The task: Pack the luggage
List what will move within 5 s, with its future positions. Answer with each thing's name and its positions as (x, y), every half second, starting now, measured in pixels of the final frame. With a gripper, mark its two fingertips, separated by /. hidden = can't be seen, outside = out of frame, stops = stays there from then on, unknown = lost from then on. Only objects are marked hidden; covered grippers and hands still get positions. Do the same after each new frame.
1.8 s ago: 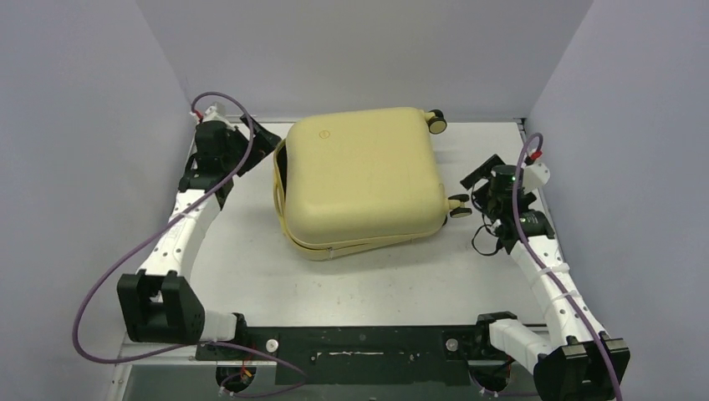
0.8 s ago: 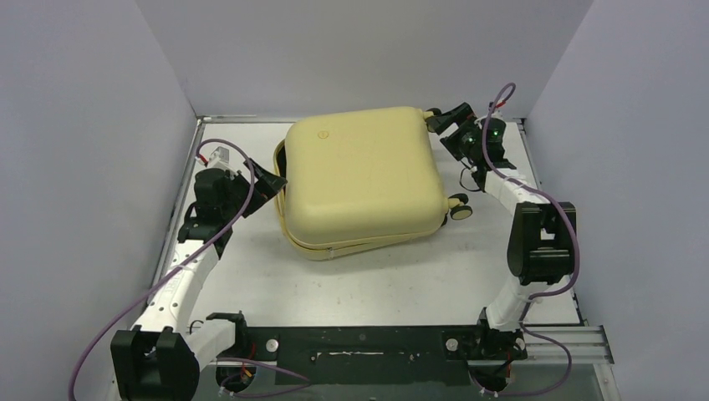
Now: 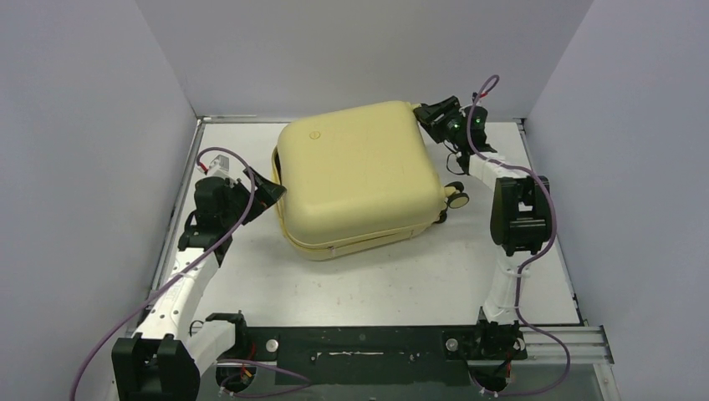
robot's left gripper: (264, 203)/(283, 188) (262, 201)/(281, 186) (256, 204)/(275, 186) (259, 213)/(265, 206) (273, 196)/(281, 190) (283, 165)/(296, 157) (248, 174)/(266, 157) (252, 205)/(271, 191) (254, 204)/(272, 189) (255, 204)/(273, 189) (256, 197)/(272, 184)
robot's right gripper: (414, 109)/(418, 118) (381, 90)/(387, 97) (419, 113)/(431, 130) (417, 144)/(429, 161) (434, 171)/(446, 189) (438, 198)/(455, 219) (459, 149)/(476, 174) (460, 135)/(465, 163) (445, 130)/(449, 150) (447, 126)/(449, 140) (444, 112)/(446, 124)

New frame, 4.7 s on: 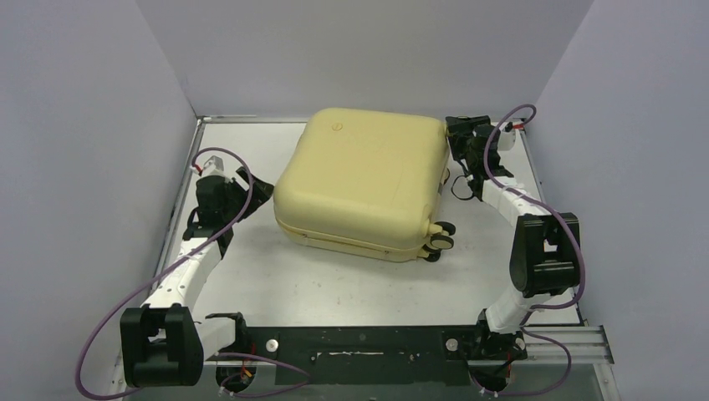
robot's left gripper: (256, 201)/(273, 187) (252, 196)/(269, 182) (233, 211)/(251, 194) (233, 208)/(252, 192) (239, 212)/(261, 199) (268, 217)/(295, 216) (303, 242)/(319, 246) (298, 246)/(321, 247) (297, 241)/(314, 242) (302, 240)/(310, 240) (312, 242)/(312, 242)
robot's right gripper: (446, 119)/(448, 132) (441, 105)/(443, 116) (442, 104)/(444, 115) (437, 114)/(439, 124) (441, 120)/(454, 142) (443, 137)/(469, 155) (394, 199)/(425, 198) (397, 212)/(426, 208) stops

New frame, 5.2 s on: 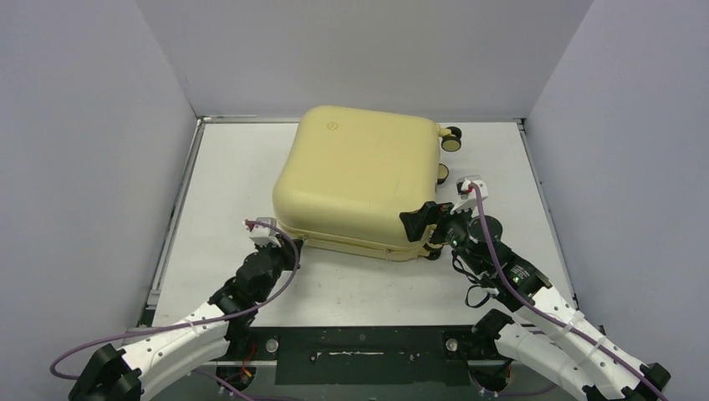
robot's left gripper: (301, 240)/(301, 240) (276, 247)/(304, 241) (289, 238)/(312, 235) (289, 234)/(295, 233) (280, 237)/(297, 234) (295, 232)/(306, 231) (303, 231)/(305, 230) (300, 233)/(300, 233) (286, 233)/(286, 233) (271, 224)/(278, 222) (276, 223)/(303, 224)

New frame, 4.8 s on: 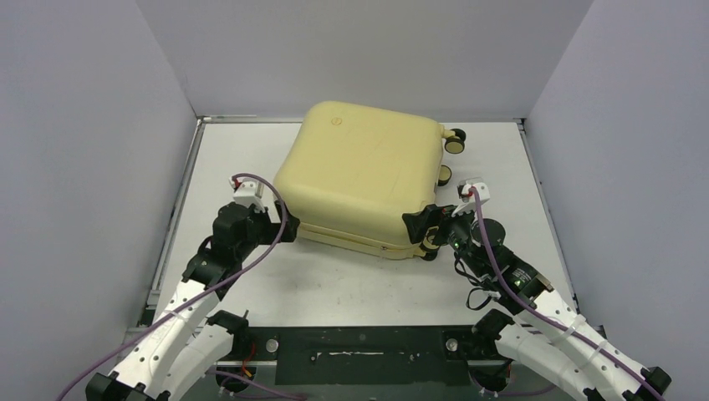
robot's left gripper: (269, 220)/(298, 219) (278, 228)/(300, 228) (289, 226)/(302, 228) (297, 231)/(304, 231) (300, 231)/(300, 231) (289, 228)/(289, 228) (280, 226)/(280, 226) (275, 225)/(275, 225) (270, 224)/(270, 224) (268, 218)/(268, 218) (244, 206)/(244, 206)
robot's right gripper: (404, 216)/(434, 210) (406, 217)/(435, 210) (404, 221)/(433, 213) (403, 221)/(432, 213) (403, 221)/(432, 213) (409, 219)/(439, 215) (413, 229)/(445, 227) (396, 244)/(421, 235) (398, 247)/(417, 238) stops

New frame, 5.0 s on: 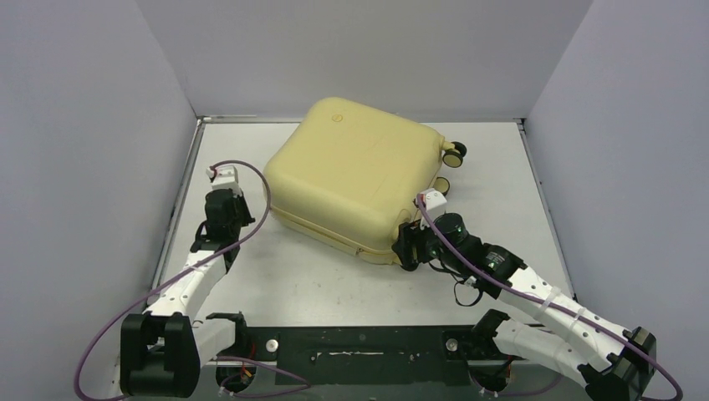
robot's left gripper: (244, 205)/(244, 205) (250, 211)/(269, 212) (264, 218)/(280, 220) (266, 215)/(280, 219) (272, 211)/(273, 211) (250, 202)/(250, 202) (283, 203)/(315, 214) (332, 264)/(364, 280) (289, 247)/(320, 246) (296, 248)/(326, 248) (298, 245)/(327, 245)
robot's right gripper: (395, 247)/(414, 239) (396, 250)/(415, 240) (396, 251)/(415, 241) (396, 251)/(415, 242) (395, 254)/(414, 244) (395, 255)/(414, 244) (395, 254)/(414, 244) (387, 255)/(406, 245) (352, 243)/(370, 234) (362, 236)/(378, 226) (367, 233)/(380, 222)

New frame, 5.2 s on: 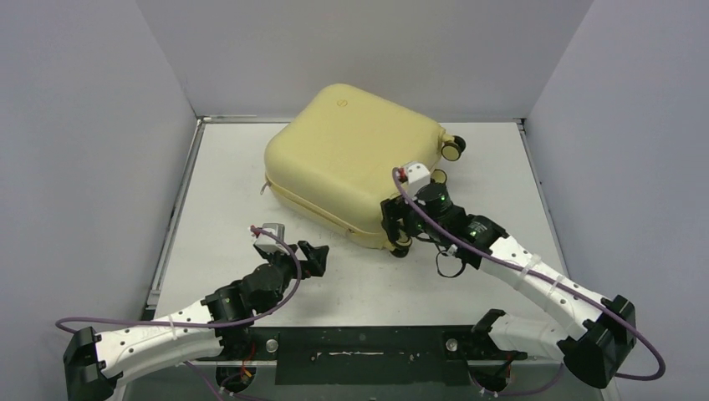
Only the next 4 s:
robot's left gripper: (298, 245)/(327, 245) (302, 244)/(331, 246) (306, 244)/(334, 247) (309, 248)/(336, 251) (308, 247)/(335, 250) (307, 245)/(334, 249) (311, 236)/(339, 243) (312, 237)/(339, 244) (333, 236)/(357, 250)
robot's right gripper: (383, 222)/(410, 209) (426, 167)/(452, 179) (467, 150)/(473, 175) (459, 103)/(463, 128) (443, 117)/(446, 133) (444, 110)/(448, 124) (437, 97)/(443, 109) (440, 117)/(445, 129) (440, 117)/(446, 128)

